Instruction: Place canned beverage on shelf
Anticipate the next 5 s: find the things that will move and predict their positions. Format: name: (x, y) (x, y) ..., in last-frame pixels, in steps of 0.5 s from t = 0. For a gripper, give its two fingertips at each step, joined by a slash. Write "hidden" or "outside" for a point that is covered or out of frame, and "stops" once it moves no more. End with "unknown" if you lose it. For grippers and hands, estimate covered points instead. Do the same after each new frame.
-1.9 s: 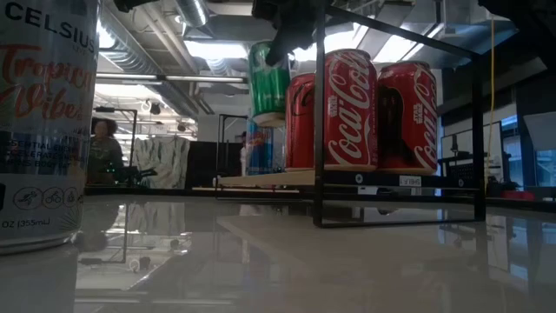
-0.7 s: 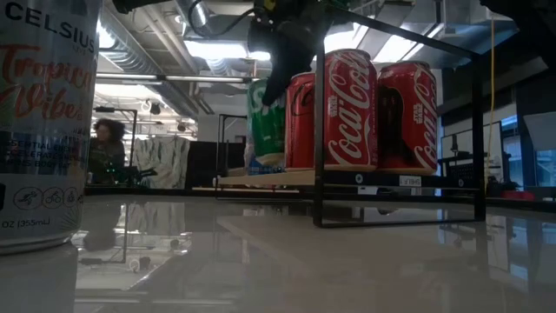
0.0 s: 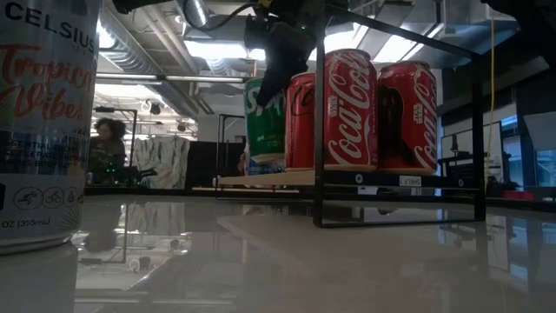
robot's left gripper: outside (185, 7)/outside (205, 59)/(210, 40) (224, 117)/(241, 111) (246, 139)/(263, 132) (254, 132)/(273, 123) (254, 131)/(271, 124) (256, 131)/(269, 125) (256, 131)/(269, 125) (255, 132)/(268, 126) (259, 130)/(271, 123)
robot's right gripper: (259, 100)/(261, 109) (259, 100)/(261, 109) (259, 100)/(261, 109) (259, 100)/(261, 109) (259, 100)/(260, 109) (258, 100)/(260, 109) (253, 97)/(255, 106) (253, 97)/(256, 106) (254, 96)/(256, 107) (269, 63)/(270, 80) (298, 42)/(298, 59)

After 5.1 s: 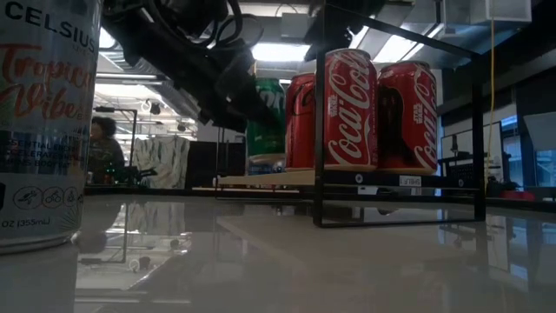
green Sprite can: (266, 121) (272, 131) stops
robot's left gripper: (260, 131)/(273, 124) (268, 143)/(282, 138) (269, 143)/(284, 136) (269, 143)/(285, 135) (270, 145)/(287, 133) (269, 145)/(286, 134) (270, 146)/(286, 135) (269, 143)/(287, 130) (266, 147)/(284, 134) (254, 136)/(269, 121) (248, 140)/(257, 121)
robot's right gripper: (302, 41)/(302, 58) (301, 33)/(303, 51) (296, 30)/(299, 49) stops

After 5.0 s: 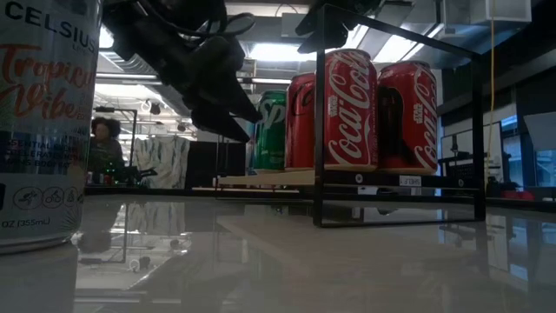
green Sprite can: (275, 132) (280, 131) (283, 131) stops
robot's left gripper: (248, 140)/(257, 121) (259, 126)/(267, 103) (265, 118)/(273, 94) (243, 74)/(246, 40) (219, 39)/outside (205, 45)/(205, 7) (203, 50)/(207, 12) stops
robot's right gripper: (295, 31)/(297, 50) (295, 31)/(297, 50) (295, 31)/(297, 50) (294, 29)/(298, 50) outside outside outside outside outside outside outside

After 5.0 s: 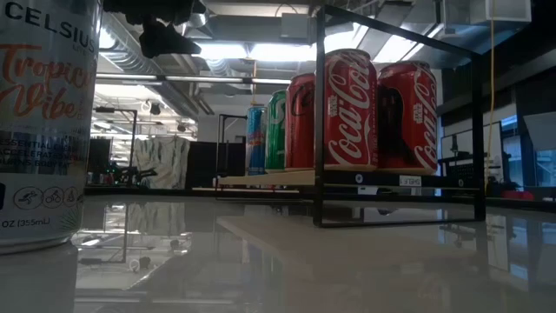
white Celsius can: (36, 115) (40, 97) (44, 80) (117, 57) (208, 32) (298, 7) (329, 21) (371, 44) (358, 89) hidden hidden
robot's left gripper: (202, 51)/(206, 14) (199, 56)/(202, 21) (199, 58)/(204, 25) (197, 57)/(205, 30) (181, 33)/(188, 5) (175, 35)/(181, 8) stops
robot's right gripper: outside outside/(63, 19) outside/(70, 18) outside outside outside outside outside/(371, 2) (334, 44)/(342, 56) (313, 71)/(321, 82) (305, 80)/(313, 89)

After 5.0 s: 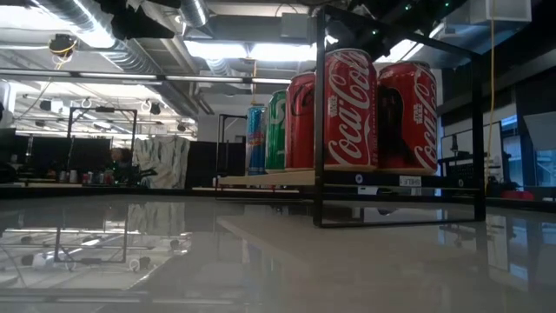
robot's right gripper: (305, 80)/(313, 89) (300, 100)/(309, 107) (299, 102)/(308, 109) (299, 105)/(310, 112) (299, 104)/(310, 112) (298, 103)/(310, 111) (296, 98)/(308, 109) (290, 82)/(303, 95) (288, 73)/(301, 85) (297, 87)/(307, 95) (300, 98)/(309, 105)

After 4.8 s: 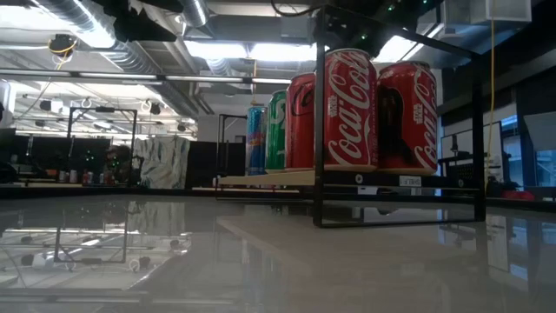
robot's right gripper: (301, 91)/(310, 99) (301, 99)/(309, 104) (301, 99)/(309, 106) (299, 97)/(309, 106) (298, 96)/(310, 100) (299, 96)/(311, 100) (299, 96)/(311, 100) (299, 96)/(311, 100) (299, 96)/(311, 100) (295, 93)/(314, 99) (332, 41)/(346, 56)

